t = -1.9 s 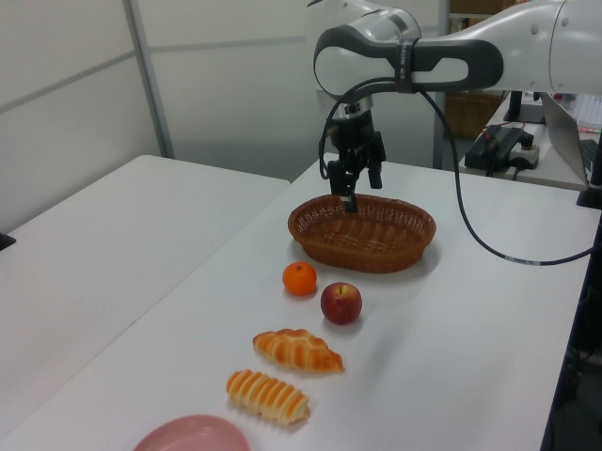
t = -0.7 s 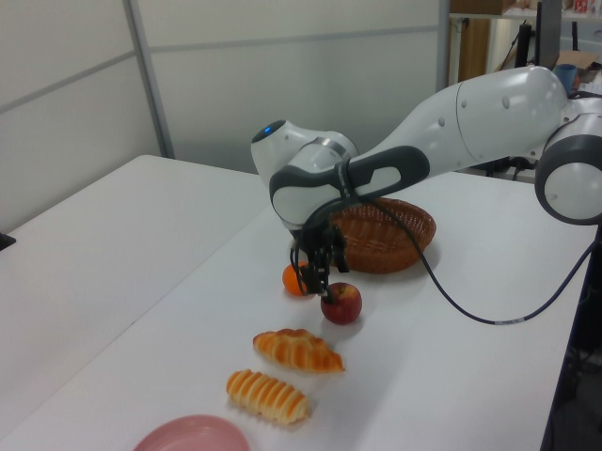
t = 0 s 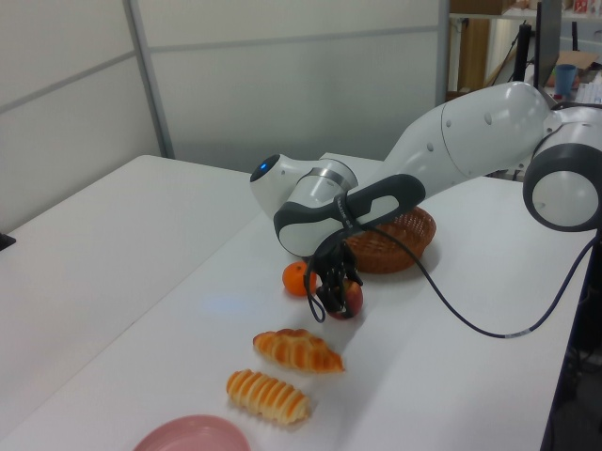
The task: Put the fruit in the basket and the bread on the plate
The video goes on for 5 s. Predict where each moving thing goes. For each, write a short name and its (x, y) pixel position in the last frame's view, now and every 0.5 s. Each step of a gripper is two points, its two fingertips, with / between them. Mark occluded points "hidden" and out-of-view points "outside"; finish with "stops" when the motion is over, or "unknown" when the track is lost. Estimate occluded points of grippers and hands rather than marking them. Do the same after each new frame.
red apple: (343, 299) (337, 230) (343, 208) (349, 221) (346, 225) (345, 225) hidden (345, 225) hidden hidden (345, 225)
golden croissant: (298, 351) (298, 351) (298, 351) (298, 351) (298, 351) (298, 351) (298, 351) (299, 349) (289, 341) (249, 359) (161, 432)
gripper: (359, 286)/(351, 314) (346, 225)/(329, 248) (363, 193)/(343, 211) (364, 219)/(344, 239) (358, 199)/(336, 219) (318, 257)/(300, 283) (303, 320)/(293, 355) (309, 337)/(304, 366) (299, 337)/(297, 345) (262, 352)/(259, 360) (175, 426)/(172, 436)

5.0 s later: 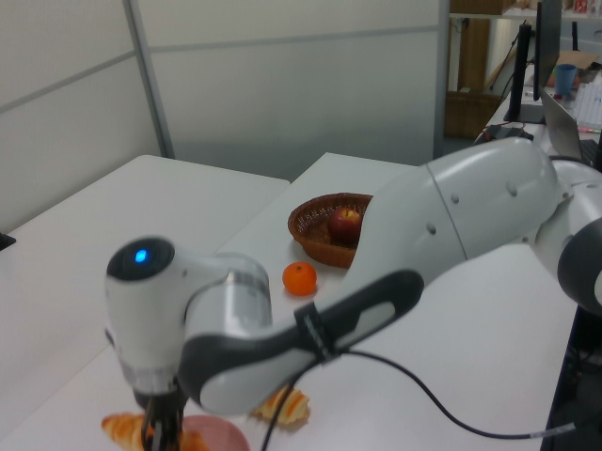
orange: (299, 278) (299, 278) (299, 278) (299, 278) (299, 278) (304, 275) (303, 276) (300, 244) (329, 208) (374, 211) (389, 225)
gripper: (174, 432)/(171, 443) outside (222, 333)/(198, 375) (301, 235)/(272, 261) (314, 249)/(288, 272) (321, 252)/(297, 277) (319, 266)/(297, 292) (309, 253)/(288, 273) (348, 186)/(324, 201) (393, 205)/(374, 223) (402, 206)/(380, 228)

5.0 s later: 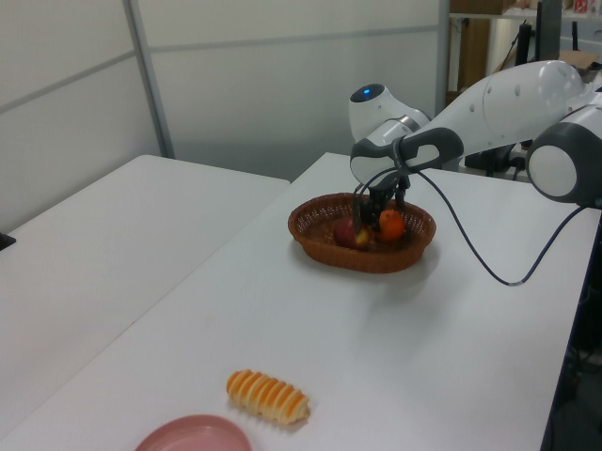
striped bread roll: (268, 397) (268, 397) (268, 397) (268, 397) (268, 397) (269, 396) (264, 392) (241, 377) (220, 416) (213, 440) (213, 440)
gripper: (402, 206)/(380, 228) (373, 202)/(349, 222) (288, 246)/(266, 272) (273, 327)/(256, 364) (280, 367)/(269, 412) (290, 382)/(286, 413) (290, 394)/(289, 400) (268, 371)/(267, 377) (235, 412)/(235, 419) (223, 399)/(215, 433) (261, 294)/(240, 340)

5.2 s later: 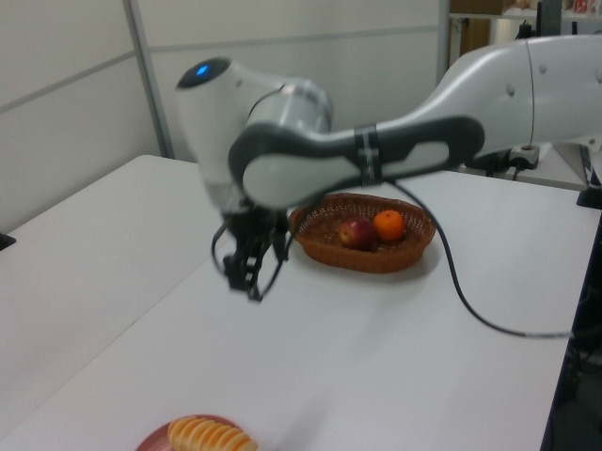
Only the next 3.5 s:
gripper: (282, 260)/(256, 298) (345, 205)/(315, 231) (364, 195)/(333, 217) (361, 191)/(331, 209) (366, 187)/(337, 204) stops

